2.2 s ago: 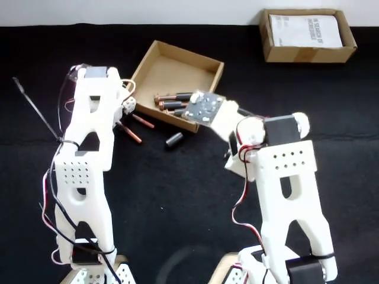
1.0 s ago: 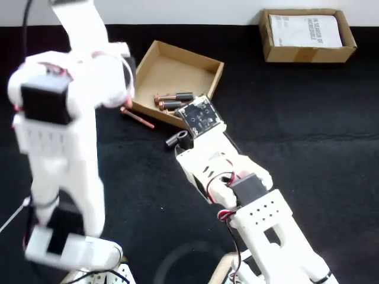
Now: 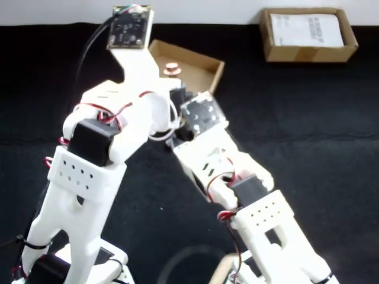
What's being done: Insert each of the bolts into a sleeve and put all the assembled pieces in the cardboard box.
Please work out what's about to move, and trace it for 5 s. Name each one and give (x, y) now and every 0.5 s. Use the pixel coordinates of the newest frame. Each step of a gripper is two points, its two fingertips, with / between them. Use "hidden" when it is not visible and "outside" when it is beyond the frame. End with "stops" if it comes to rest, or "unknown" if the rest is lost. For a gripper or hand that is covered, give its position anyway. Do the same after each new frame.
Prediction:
copper bolt: (172, 92) (173, 96) (173, 100) (173, 105) (181, 126) (187, 137) (185, 117) (185, 105) hidden hidden hidden
black sleeve: (184, 131) (185, 132) (185, 133) (186, 134) hidden (189, 131) (185, 112) hidden hidden hidden hidden
left gripper: (167, 78)/(179, 80) (167, 81)/(178, 83) (166, 84)/(178, 87) (165, 89)/(177, 92) (175, 112)/(186, 115) (159, 120)/(193, 128) (101, 125)/(127, 128) (49, 140)/(59, 141) (29, 152)/(34, 152) (25, 157)/(30, 157) (22, 162)/(27, 162)
right gripper: (176, 136)/(189, 128) (177, 137)/(190, 128) (178, 137)/(191, 129) (179, 137)/(192, 130) (181, 136)/(193, 129) (183, 135)/(196, 127) (178, 116)/(190, 108) (178, 108)/(185, 100) (179, 109)/(184, 100) (177, 110)/(182, 100) (176, 115)/(179, 104)

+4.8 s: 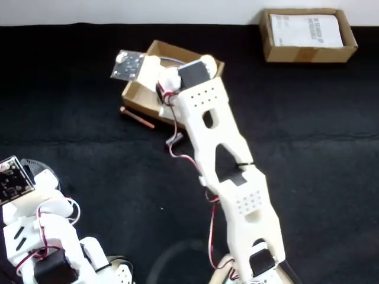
copper bolt: (137, 118) hidden hidden hidden hidden (137, 118) (137, 118) (137, 118) (140, 112) stops
left gripper: (23, 160)/(27, 160) (22, 164)/(27, 164) (22, 169)/(26, 169) (21, 173)/(26, 173) (50, 161)/(58, 160) (73, 147)/(88, 144) (105, 125)/(123, 111) (123, 126)/(133, 111) (130, 117)/(140, 104) (126, 110)/(136, 99) (127, 111)/(134, 104)
right gripper: (176, 111)/(181, 99) (174, 122)/(178, 111) (173, 133)/(175, 122) (171, 144)/(172, 133) (183, 123)/(186, 114) (196, 112)/(202, 104) (219, 146)/(226, 138) (236, 175)/(243, 167) (236, 180)/(243, 172) stops

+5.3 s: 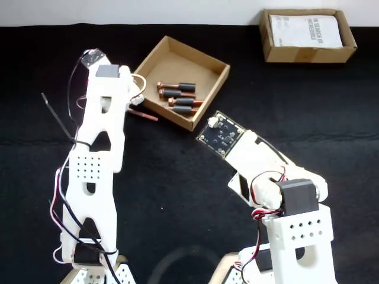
copper bolt: (139, 114) (139, 94) (139, 74) (162, 89) (184, 105) (189, 104) (193, 103) (196, 103) (197, 104) (198, 112) (199, 127)
black sleeve: hidden hidden (224, 135) (211, 141) (198, 147) (201, 145) (204, 142) (206, 140) (204, 139) stops
left gripper: (127, 112)/(132, 106) (131, 86)/(139, 83) (134, 60)/(145, 60) (155, 73)/(168, 75) (176, 86)/(191, 90) (180, 84)/(195, 88) (184, 83)/(199, 87) (186, 83)/(202, 86) (187, 83)/(203, 87) (188, 91)/(203, 95) (188, 107)/(206, 112)
right gripper: (236, 179)/(243, 171) (225, 159)/(237, 151) (214, 138)/(231, 132) (201, 142)/(218, 135) (188, 146)/(205, 139) (190, 143)/(208, 136) (193, 140)/(210, 133) (195, 137)/(212, 131) (193, 137)/(210, 131) (191, 140)/(207, 133) (193, 140)/(208, 133)

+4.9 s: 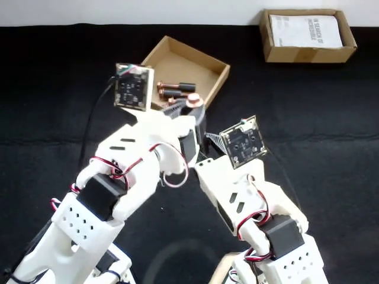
copper bolt: (186, 102) (186, 102) (186, 102) (186, 102) hidden hidden hidden (178, 95) stops
copper bolt: (198, 122) (203, 146) (207, 142) (198, 92) (183, 98) hidden hidden (169, 102) stops
black sleeve: (185, 101) (185, 101) (185, 101) (185, 101) hidden hidden hidden (178, 94) stops
black sleeve: (203, 143) (204, 138) (208, 134) (197, 86) hidden hidden hidden (176, 102) stops
copper bolt with black sleeve: (176, 94) (176, 94) (176, 94) (176, 94) (176, 94) hidden hidden (178, 86) stops
left gripper: (188, 101)/(203, 105) (185, 130)/(219, 141) (162, 133)/(186, 143) (79, 159)/(83, 160) (50, 177)/(54, 177) (35, 172)/(40, 172) (48, 176)/(53, 176) (63, 166)/(68, 166) (78, 162)/(83, 161) (92, 161)/(97, 160) (111, 168)/(116, 168)
right gripper: (192, 140)/(207, 134) (196, 138)/(211, 131) (198, 133)/(216, 128) (188, 89)/(203, 83) (176, 101)/(184, 93) (172, 106)/(175, 96) (162, 99)/(167, 87) (161, 58)/(174, 50) (200, 96)/(212, 92) (249, 157)/(256, 154) (260, 188)/(265, 186)

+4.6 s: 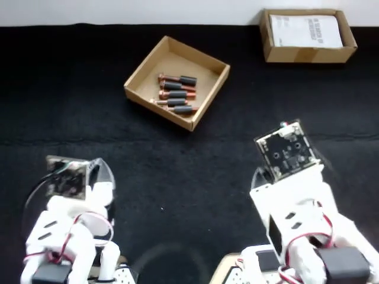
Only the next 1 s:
left gripper: (95, 160)/(100, 159) (115, 170)/(120, 170) (109, 183)/(114, 183)
right gripper: (259, 169)/(265, 167) (261, 192)/(265, 191) (269, 197)/(274, 196)

